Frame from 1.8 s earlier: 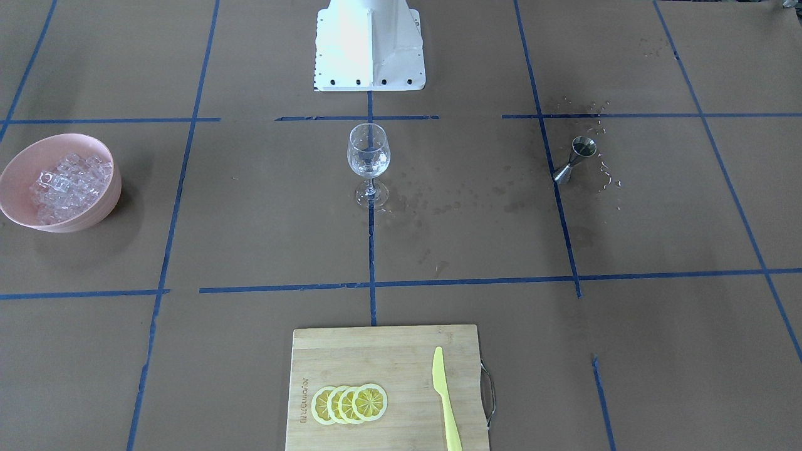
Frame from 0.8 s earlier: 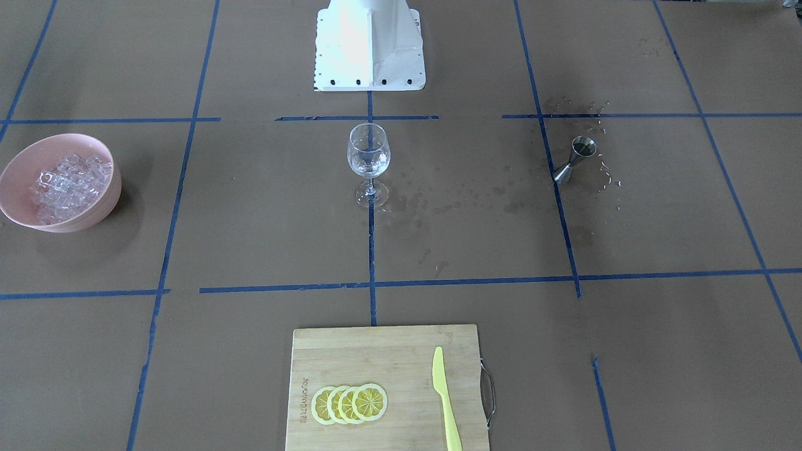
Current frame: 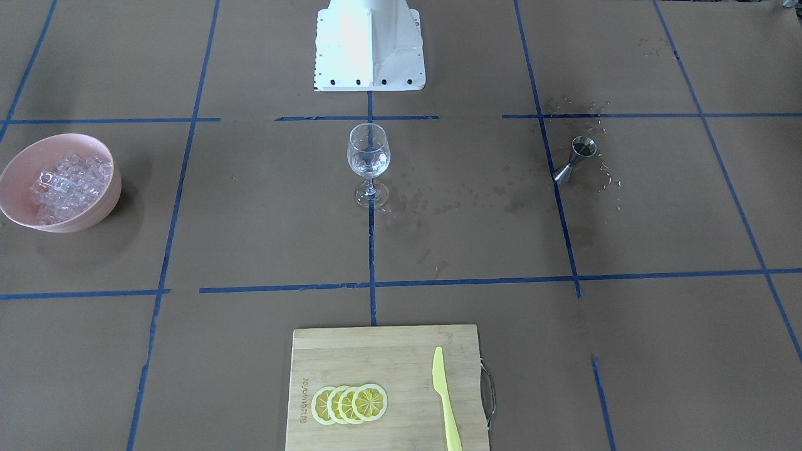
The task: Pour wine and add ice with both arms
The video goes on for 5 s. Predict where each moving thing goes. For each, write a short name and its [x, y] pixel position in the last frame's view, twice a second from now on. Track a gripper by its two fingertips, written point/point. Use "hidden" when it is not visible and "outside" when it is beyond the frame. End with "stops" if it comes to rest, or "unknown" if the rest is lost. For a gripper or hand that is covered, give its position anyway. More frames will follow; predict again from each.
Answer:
robot's left gripper: outside outside [771, 186]/[709, 163] [650, 188]/[600, 173] [615, 170]/[569, 160] [607, 165]/[563, 157] [605, 166]/[562, 159] [600, 165]/[559, 158] [599, 166]/[561, 160] [584, 169]/[562, 166] [579, 169]/[561, 166]

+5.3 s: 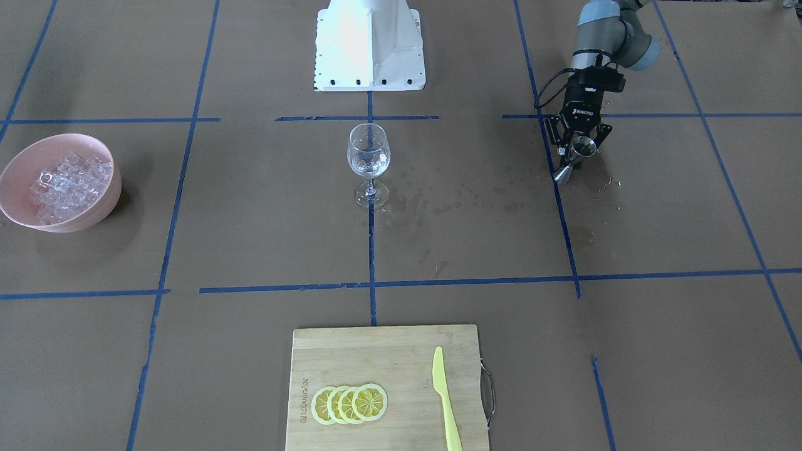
steel jigger: [575, 159] [573, 150] [572, 142] [564, 135] [538, 133] [514, 132] [499, 145] [485, 152] [471, 159] [454, 156] [436, 150]
robot's left gripper: [578, 168]/[562, 166] [574, 167]/[565, 165] [574, 160]/[564, 157] [565, 144]/[555, 141] [529, 140]/[519, 136] [513, 146]/[503, 143] [504, 156]/[493, 153] [496, 173]/[486, 170] [482, 175]/[471, 172] [458, 173]/[448, 170] [444, 163]/[434, 161]

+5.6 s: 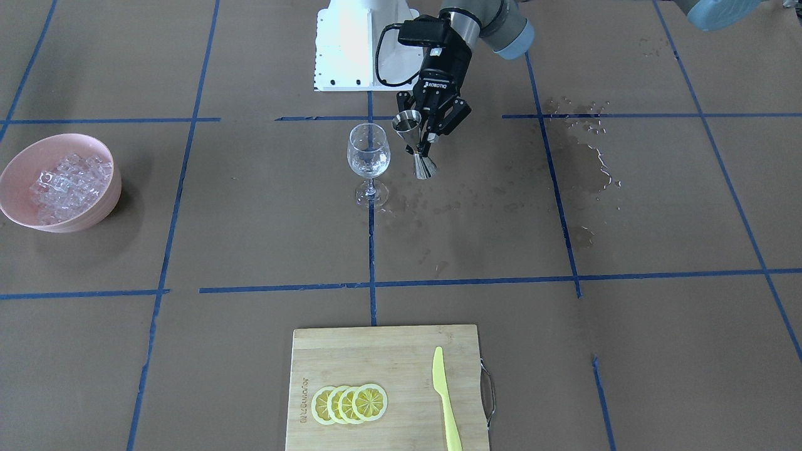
steel jigger: [415, 143] [406, 139] [402, 138] [401, 139] [402, 141] [410, 142] [407, 139] [403, 135] [404, 125] [405, 115] [434, 117]
robot's left gripper: [424, 155]/[414, 153] [413, 149]/[405, 148] [414, 148]/[407, 148] [408, 145]/[403, 146] [412, 147]/[408, 150] [419, 149]/[415, 153] [420, 147]/[418, 151] [411, 141]/[409, 145] [407, 133]/[405, 138] [410, 120]/[405, 125] [433, 122]/[427, 126]

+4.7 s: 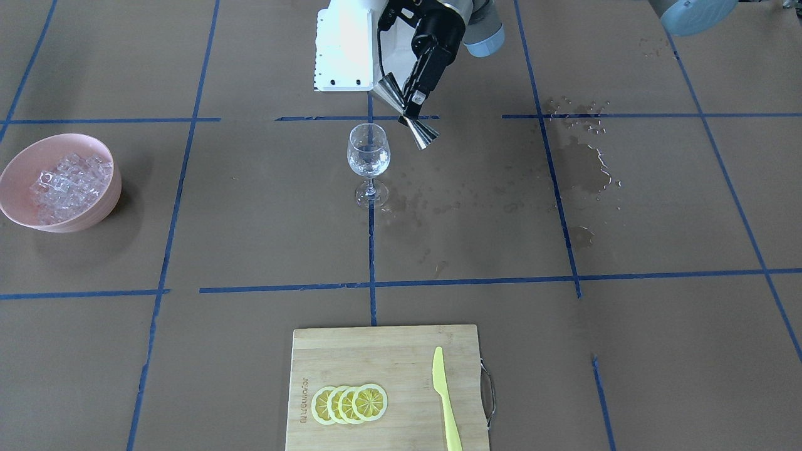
steel jigger: [406, 111] [447, 120] [488, 128] [521, 125] [554, 123] [565, 131] [573, 140] [582, 149] [582, 155] [580, 161] [579, 167]
robot's left gripper: [413, 118]/[408, 123] [444, 125]/[438, 129] [494, 134]/[487, 137] [533, 134]/[524, 136] [559, 131]/[549, 131] [579, 135]/[568, 133] [586, 149]/[575, 146] [579, 159]/[570, 155] [581, 172]/[572, 169] [575, 178]/[566, 175] [575, 178]/[566, 175]

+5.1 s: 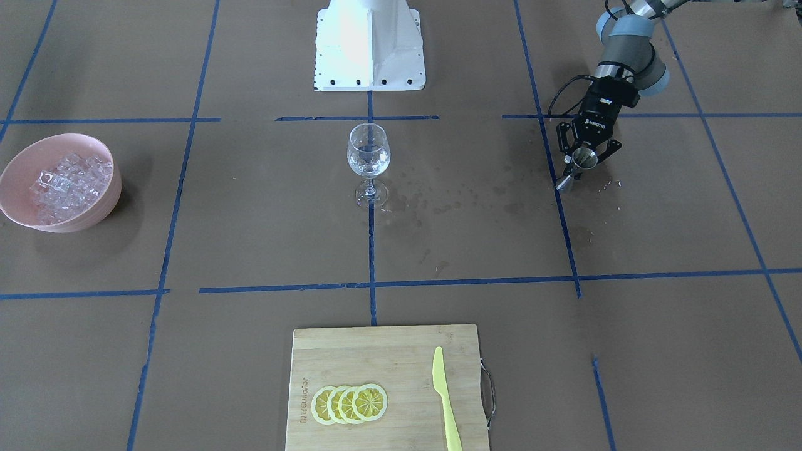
robot's left gripper: [575, 178]/[566, 175] [578, 179]/[566, 174] [589, 178]/[561, 168] [613, 173]/[571, 159] [625, 160]/[581, 145] [652, 165]/[602, 149] [723, 219]/[661, 203] outside/[752, 243] outside outside outside

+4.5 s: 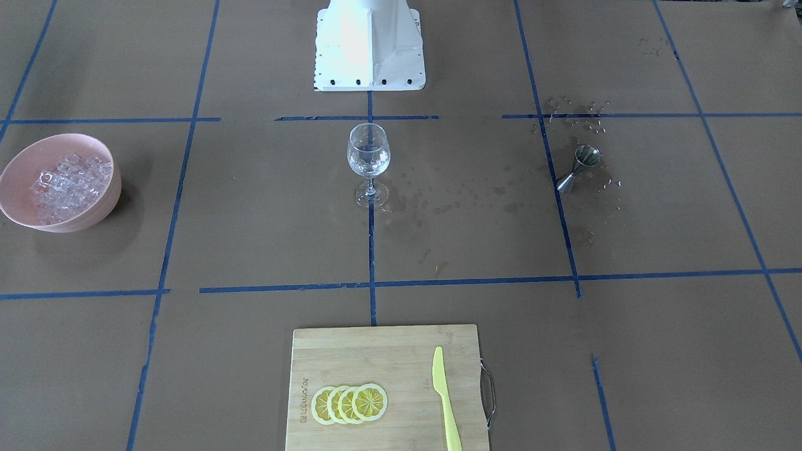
robot's right gripper: outside outside outside outside [23, 161]/outside [60, 173]/[6, 177] [78, 180]/[33, 182] [86, 183]/[47, 184] [77, 185]/[57, 186] [72, 185]/[59, 185] [82, 187]/[68, 190]

